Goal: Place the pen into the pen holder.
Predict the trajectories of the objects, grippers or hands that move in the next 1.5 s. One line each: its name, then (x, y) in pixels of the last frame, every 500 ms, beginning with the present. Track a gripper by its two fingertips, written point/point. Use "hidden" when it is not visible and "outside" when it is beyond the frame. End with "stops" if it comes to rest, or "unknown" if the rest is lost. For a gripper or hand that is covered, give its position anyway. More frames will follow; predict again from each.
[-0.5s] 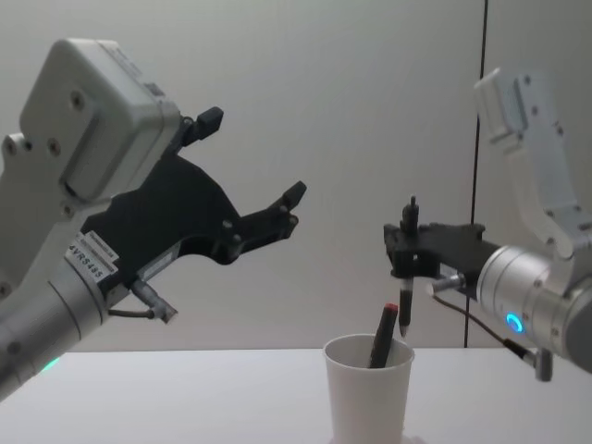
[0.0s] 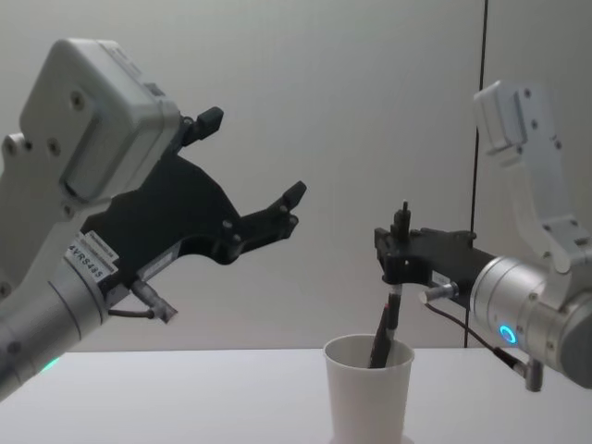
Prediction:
black pen: (398, 272) (389, 381) stops
right gripper: (398, 216)/(406, 215) (363, 224)/(401, 216) (355, 221)/(410, 211) (348, 218)/(420, 205)

